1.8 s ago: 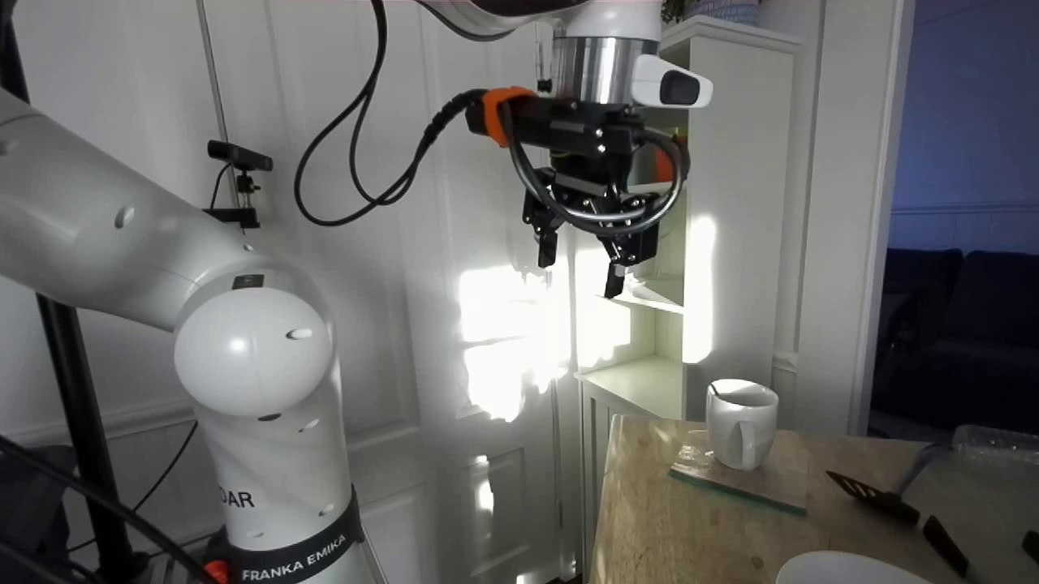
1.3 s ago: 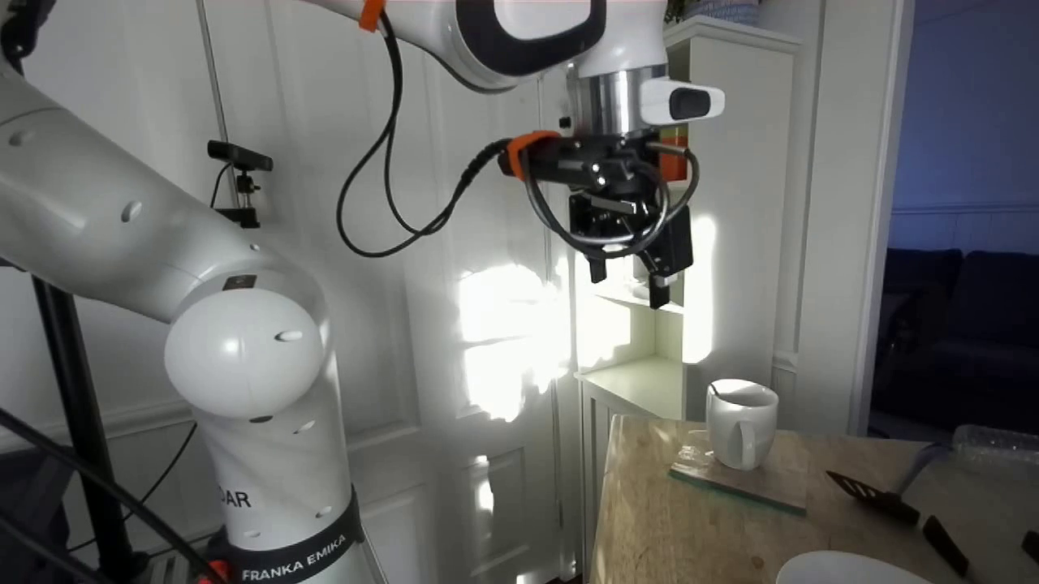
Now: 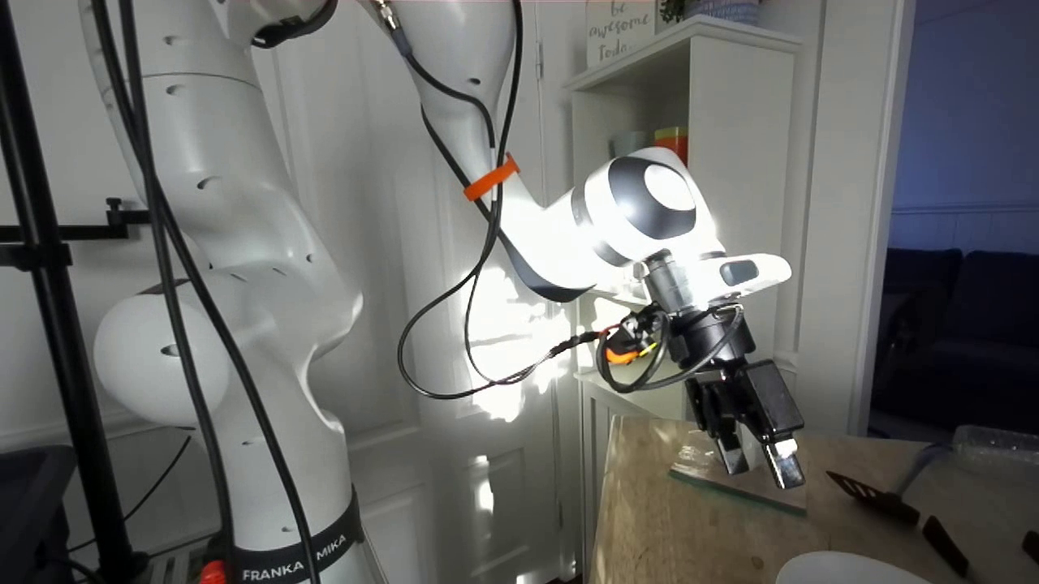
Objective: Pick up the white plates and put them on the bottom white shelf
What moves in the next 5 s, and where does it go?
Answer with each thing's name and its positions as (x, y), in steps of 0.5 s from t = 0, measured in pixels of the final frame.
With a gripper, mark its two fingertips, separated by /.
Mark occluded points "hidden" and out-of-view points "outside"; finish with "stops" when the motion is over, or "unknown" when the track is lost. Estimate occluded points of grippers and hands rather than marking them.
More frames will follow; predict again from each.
white plate: (862, 582) (862, 582) (862, 582) (862, 582) (862, 582) (863, 582) (866, 582) (869, 582) (872, 581) (864, 576) (843, 558)
gripper: (790, 484)/(741, 472) (792, 484)/(743, 472) (791, 506)/(742, 499) (821, 535)/(769, 529) (842, 556)/(789, 551) (873, 576)/(816, 573) outside outside outside (821, 544)/(817, 545) (788, 520)/(783, 520)

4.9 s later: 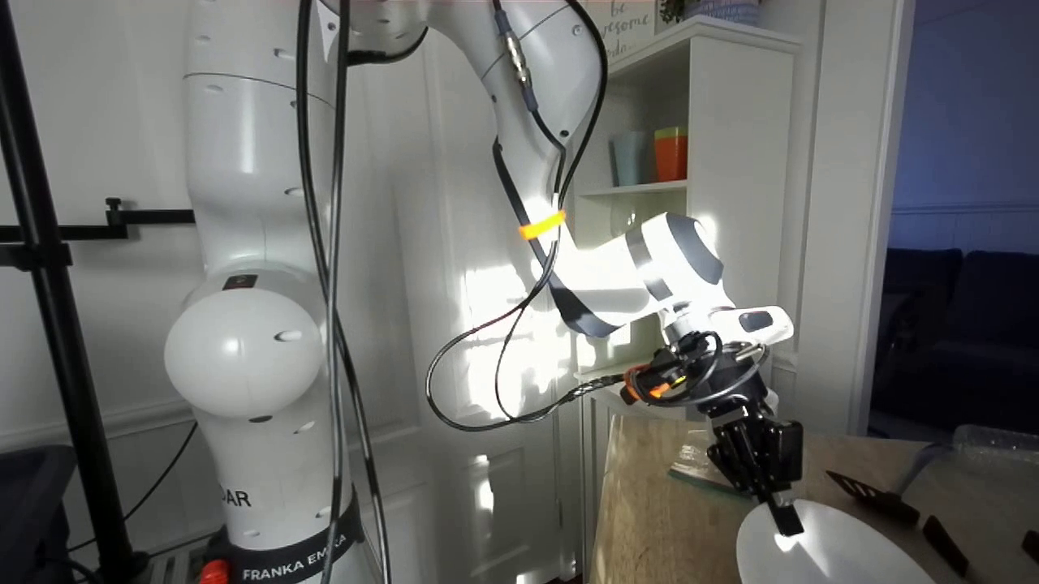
white plate: (844, 569) (806, 509) (749, 419) (723, 346) (693, 327) (660, 337) (628, 347) (597, 352) (584, 353) (601, 357) (605, 358)
gripper: (793, 532)/(788, 532) (735, 477)/(730, 480) (682, 390)/(679, 394) (674, 340)/(672, 344) (646, 343)/(645, 347) (646, 345)/(644, 349) (605, 356)/(603, 360) (575, 349)/(574, 352) (572, 356)/(571, 359) (589, 360)/(588, 363) (589, 361)/(589, 363)

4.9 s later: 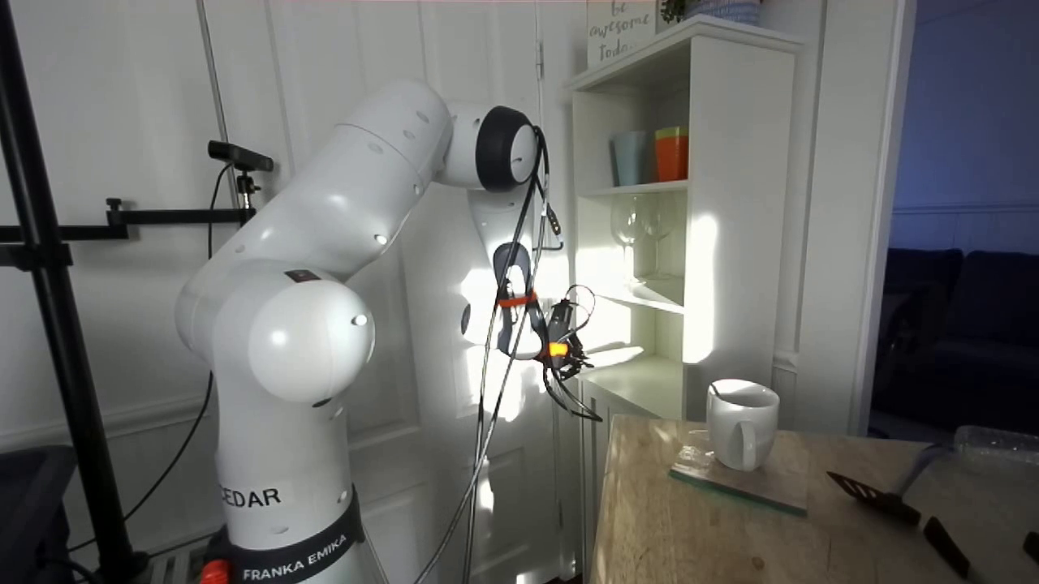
white plate: (602, 357) (611, 360) (620, 357) (626, 361) (630, 365) (633, 367) (638, 368) stops
gripper: (589, 360)/(589, 363) (596, 364)/(596, 367) (603, 361)/(603, 364) (609, 366)/(608, 369) (612, 368)/(611, 370) (615, 372)/(614, 375) (619, 373)/(618, 375) (622, 373)/(621, 375) (626, 372)/(625, 375) (628, 364)/(623, 378) (625, 357)/(617, 380)

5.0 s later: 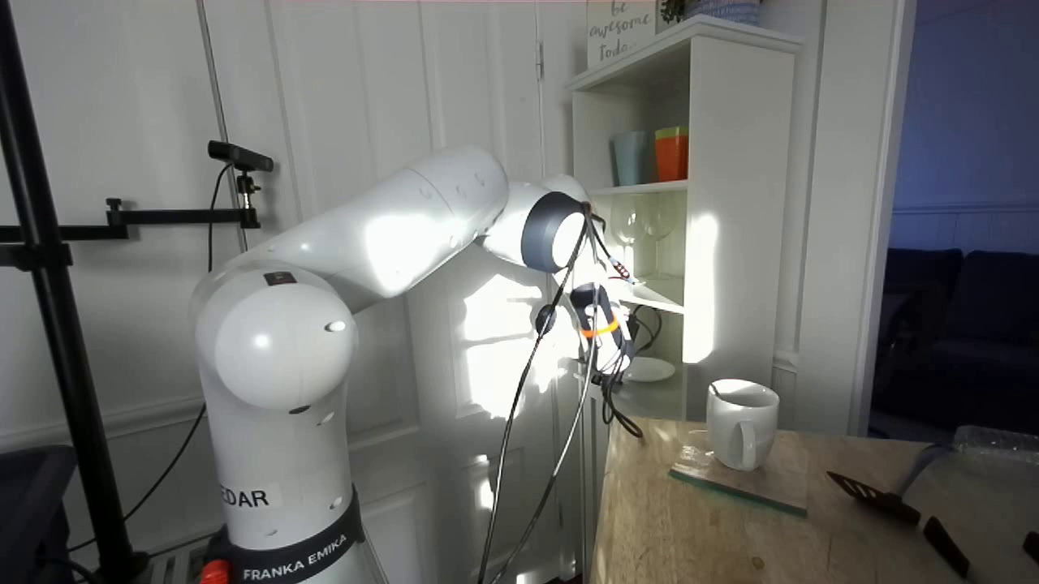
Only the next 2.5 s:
gripper: (625, 357)/(617, 380) (617, 352)/(604, 381) (605, 356)/(587, 383) (582, 359)/(555, 380) (577, 365)/(541, 379) (561, 353)/(521, 364)

